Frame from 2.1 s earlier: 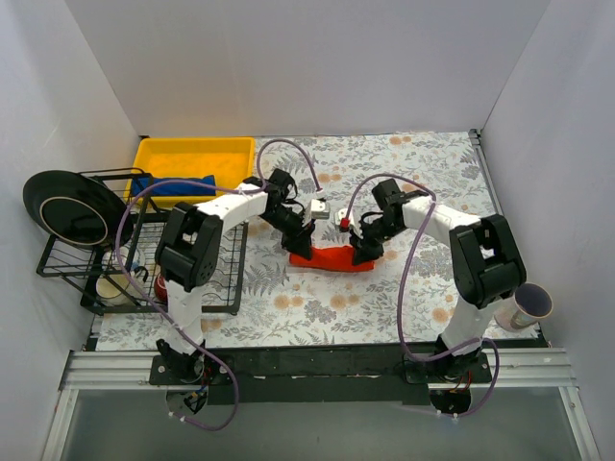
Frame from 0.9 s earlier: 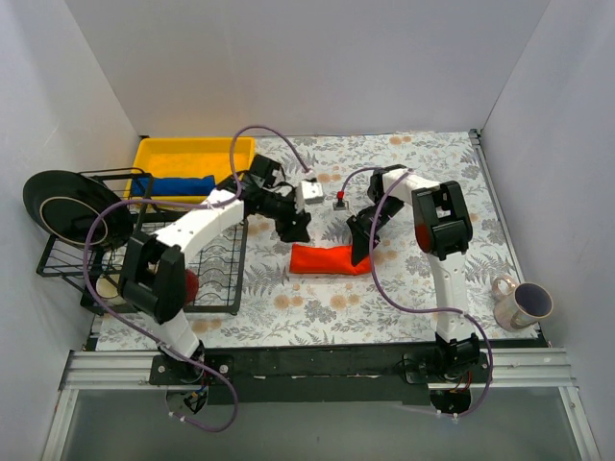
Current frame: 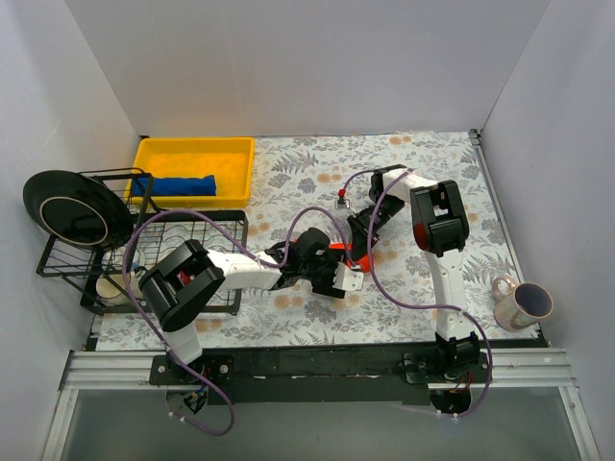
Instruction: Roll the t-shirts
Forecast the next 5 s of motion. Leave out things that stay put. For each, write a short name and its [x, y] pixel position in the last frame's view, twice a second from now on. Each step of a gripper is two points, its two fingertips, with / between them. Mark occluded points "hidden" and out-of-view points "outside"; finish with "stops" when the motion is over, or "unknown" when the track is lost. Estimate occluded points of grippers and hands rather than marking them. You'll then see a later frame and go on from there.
red rolled t-shirt: [331, 256] [331, 252] [332, 248] [327, 251] [322, 254] [319, 255] [314, 255] stops
robot's left gripper: [343, 261]/[340, 284] [340, 257]/[337, 279] [339, 254]/[337, 266] [336, 257]/[335, 261] [329, 262]/[329, 264] [330, 262]/[330, 265] [328, 261]/[328, 266] [322, 248]/[323, 275] [316, 236]/[322, 264] [312, 222]/[313, 253] [315, 237]/[308, 267]
robot's right gripper: [351, 263]/[351, 262] [349, 262]/[350, 262] [349, 263]/[349, 263] [355, 252]/[358, 252] [376, 270]/[379, 242] [356, 278]/[357, 245] [345, 267]/[345, 256] [340, 260]/[339, 254] stops

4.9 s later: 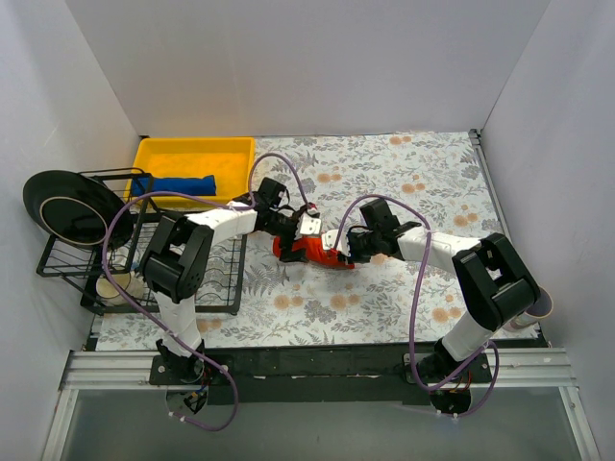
red rolled t-shirt: [313, 252] [316, 252] [319, 253] [322, 253] [319, 243] [287, 173] [259, 155] [259, 156] [274, 157] [258, 136] [246, 145]
robot's left gripper: [316, 232]/[310, 263] [320, 239]/[312, 267] [322, 245]/[317, 258] [318, 244]/[317, 256] [312, 238]/[315, 247] [285, 176]/[290, 185] [248, 149]/[253, 157] [253, 157]/[258, 164] [269, 160]/[274, 165] [253, 134]/[260, 138] [240, 153]/[248, 154]
robot's right gripper: [340, 259]/[339, 253] [341, 261]/[341, 255] [348, 261]/[347, 255] [360, 248]/[368, 218] [381, 240]/[401, 219] [385, 252]/[407, 233] [392, 260]/[414, 243] [394, 262]/[417, 247] [393, 260]/[415, 245] [367, 208]/[385, 196] [362, 215]/[379, 205]

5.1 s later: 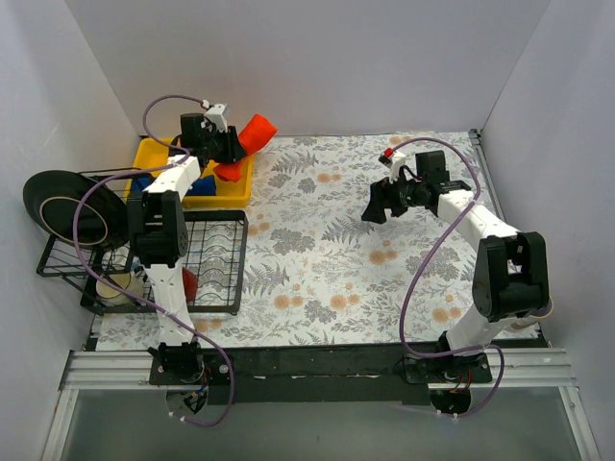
red rolled t-shirt: [244, 147] [245, 156] [267, 164] [290, 130] [256, 135] [237, 152] [232, 160] [229, 167] [228, 166] stops
yellow plastic bin: [192, 172] [195, 171] [218, 171] [246, 174] [246, 173] [246, 173] [246, 172] [242, 174] stops
blue rolled t-shirt: [174, 186] [177, 186] [198, 182] [221, 181] [222, 181] [222, 181] [222, 182] [219, 187] stops
robot's left gripper: [238, 152]/[246, 153] [229, 161]/[238, 161] [263, 174]/[271, 174] [290, 146]/[296, 148] [251, 134]/[255, 143] [232, 145]/[232, 155] [229, 157]/[228, 167] [226, 167]/[225, 177] [220, 148]/[220, 178] [224, 153]/[225, 185] [294, 117]/[311, 143]
robot's right gripper: [362, 216]/[379, 205] [365, 219]/[382, 208] [368, 228]/[386, 216] [371, 231]/[389, 219] [372, 240]/[390, 228] [375, 247]/[394, 235] [375, 244]/[394, 233] [375, 239]/[394, 227] [375, 230]/[393, 217] [373, 215]/[392, 201] [378, 232]/[397, 217]

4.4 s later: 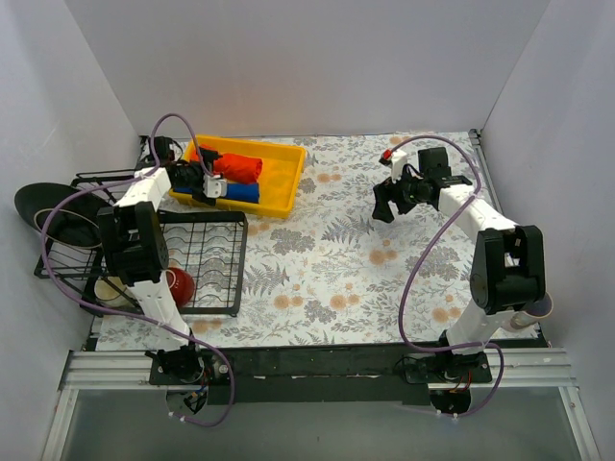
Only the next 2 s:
red rolled t-shirt: [227, 165] [226, 164] [224, 163] [211, 164] [187, 167]
yellow plastic bin: [239, 175] [238, 175] [238, 175] [226, 173] [204, 174]
blue rolled t-shirt: [217, 190] [217, 190] [217, 189] [207, 189] [185, 191]
robot's left gripper: [222, 157]/[221, 189] [275, 123]/[290, 153] [322, 164]/[323, 164] [300, 161]/[301, 162] [269, 158]/[270, 159]
robot's right gripper: [373, 215]/[392, 200] [377, 230]/[396, 215] [382, 236]/[402, 222] [387, 243]/[408, 229] [391, 245]/[413, 232]

